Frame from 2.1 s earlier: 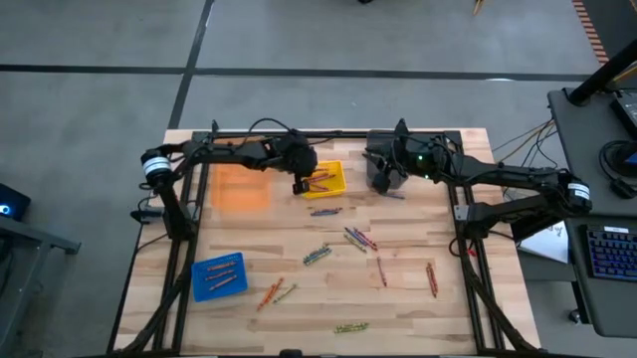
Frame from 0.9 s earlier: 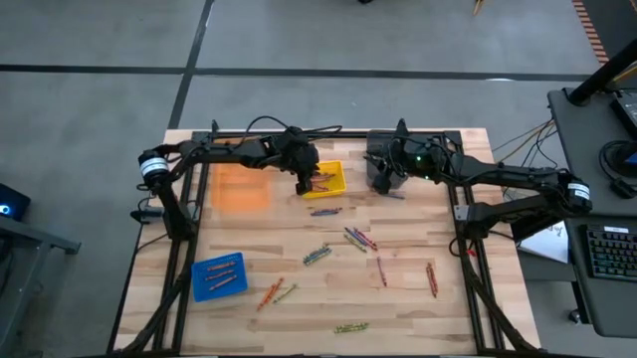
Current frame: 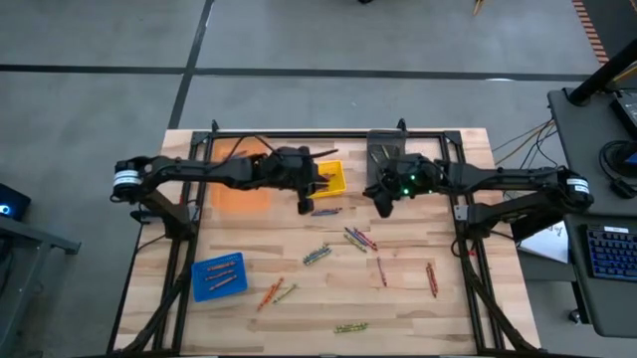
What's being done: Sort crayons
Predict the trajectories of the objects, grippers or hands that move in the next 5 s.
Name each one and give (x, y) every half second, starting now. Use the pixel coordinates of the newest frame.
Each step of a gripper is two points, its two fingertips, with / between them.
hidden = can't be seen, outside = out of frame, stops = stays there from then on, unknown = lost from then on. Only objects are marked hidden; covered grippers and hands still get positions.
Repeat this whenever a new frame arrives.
robot's left gripper: (328, 183)/(328, 185) (329, 208)/(329, 210) (321, 208)/(321, 211) (300, 200)/(300, 202) (298, 200)/(298, 203) (299, 199)/(299, 201) stops
robot's right gripper: (363, 193)/(365, 191) (359, 218)/(361, 216) (360, 231)/(362, 229) (355, 236)/(357, 234) (349, 238)/(351, 235) (349, 245)/(352, 241) (348, 247)/(351, 242) (347, 245)/(347, 245) (338, 241)/(338, 240) (354, 191)/(354, 191) (390, 140)/(390, 140)

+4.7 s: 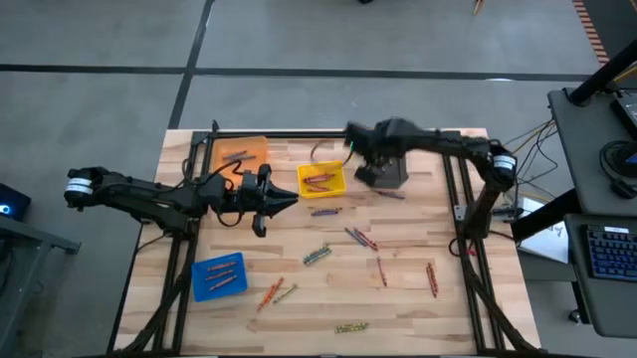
robot's left gripper: (298, 197)/(298, 199) (298, 192)/(298, 195) (298, 189)/(298, 192) (298, 188)/(298, 191) (299, 191)/(299, 194) (307, 200)/(308, 202) (321, 211)/(322, 214) (327, 219)/(327, 223) (328, 213)/(328, 220) (325, 213)/(326, 219) (323, 220)/(324, 223)
robot's right gripper: (373, 159)/(373, 159) (390, 142)/(390, 142) (385, 149)/(385, 149) (380, 152)/(382, 151) (378, 146)/(380, 144) (368, 148)/(370, 146) (363, 183)/(364, 180) (362, 200)/(363, 197) stops

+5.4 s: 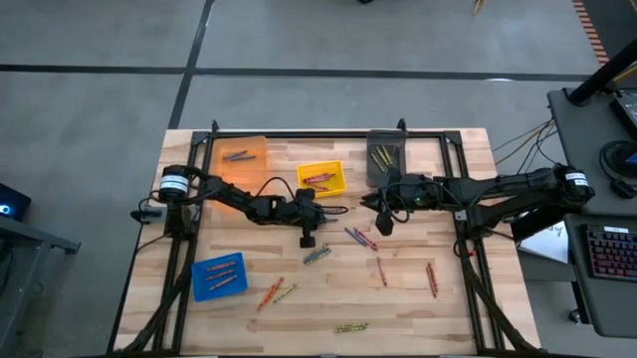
blue crayon: (324, 221) (321, 224) (311, 216) hidden hidden hidden hidden hidden hidden hidden (244, 161)
robot's left gripper: (324, 223)/(324, 224) (321, 223)/(321, 223) (287, 196)/(287, 196) (240, 168)/(240, 168) (239, 166)/(239, 166) (248, 163)/(248, 163) (247, 160)/(248, 163) (246, 157)/(247, 160) (255, 149)/(256, 151) (282, 170)/(283, 173) (302, 190)/(303, 193)

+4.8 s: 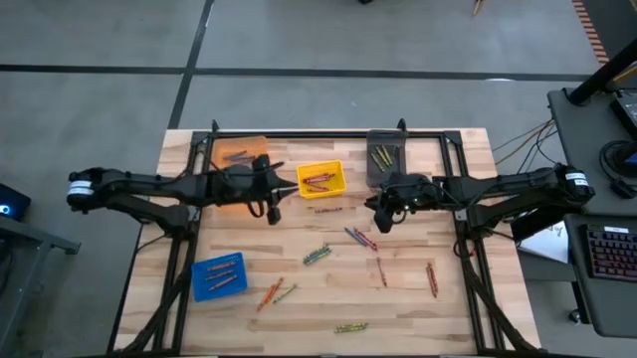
robot's left gripper: (297, 185)/(298, 188) (308, 192)/(309, 194) stops
robot's right gripper: (365, 204)/(366, 202) (381, 219)/(382, 217) (409, 252)/(411, 251) (430, 260)/(433, 257) (442, 266)/(444, 264) (441, 266)/(444, 264) (434, 264)/(437, 262) (431, 266)/(434, 264) stops

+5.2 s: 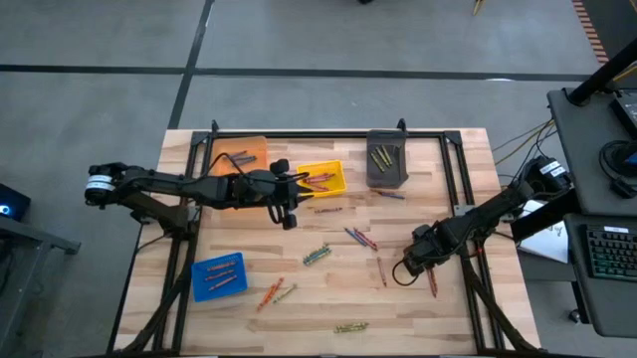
red-orange crayon: (433, 277) (437, 265) (389, 230) (349, 223) (346, 221) (346, 221) (342, 223) (294, 231) hidden hidden hidden
robot's left gripper: (313, 192)/(313, 195) (314, 197)/(315, 199) (323, 214)/(323, 217) (339, 219)/(337, 230) (349, 218)/(346, 229) (352, 225)/(351, 228) (346, 227)/(346, 227) (288, 237)/(288, 237) (219, 266)/(219, 266) (217, 273)/(217, 274) (216, 271)/(217, 275)
robot's right gripper: (428, 264)/(431, 263) (430, 254)/(430, 254) (385, 220)/(385, 220) (350, 215)/(350, 215) (347, 215)/(347, 215) (347, 215)/(347, 215) (350, 216)/(351, 209) stops

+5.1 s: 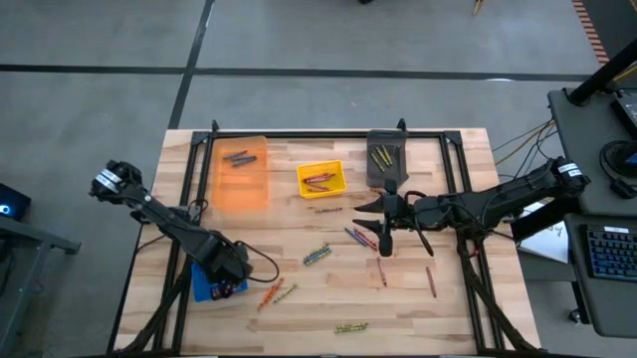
light green crayon: (318, 257) (318, 257) (318, 257) (318, 257) (318, 257) (318, 257) (318, 257) (319, 258) (323, 266) (327, 273) (330, 277)
robot's left gripper: (217, 271)/(218, 275) (253, 256)/(253, 259) (290, 231)/(291, 234) (304, 228)/(304, 230) (308, 229)/(310, 236) (315, 239)/(317, 248) (313, 241)/(316, 253) (312, 242)/(315, 254) (311, 243)/(313, 253) (310, 246)/(310, 247) (311, 237)/(311, 237)
robot's right gripper: (354, 219)/(355, 210) (350, 217)/(351, 209) (350, 218)/(352, 211) (366, 220)/(368, 212) (361, 222)/(364, 215) (360, 226)/(362, 218) (358, 228)/(360, 220) (358, 228)/(360, 219) (355, 231)/(357, 223) (352, 233)/(355, 225) (348, 233)/(351, 225)

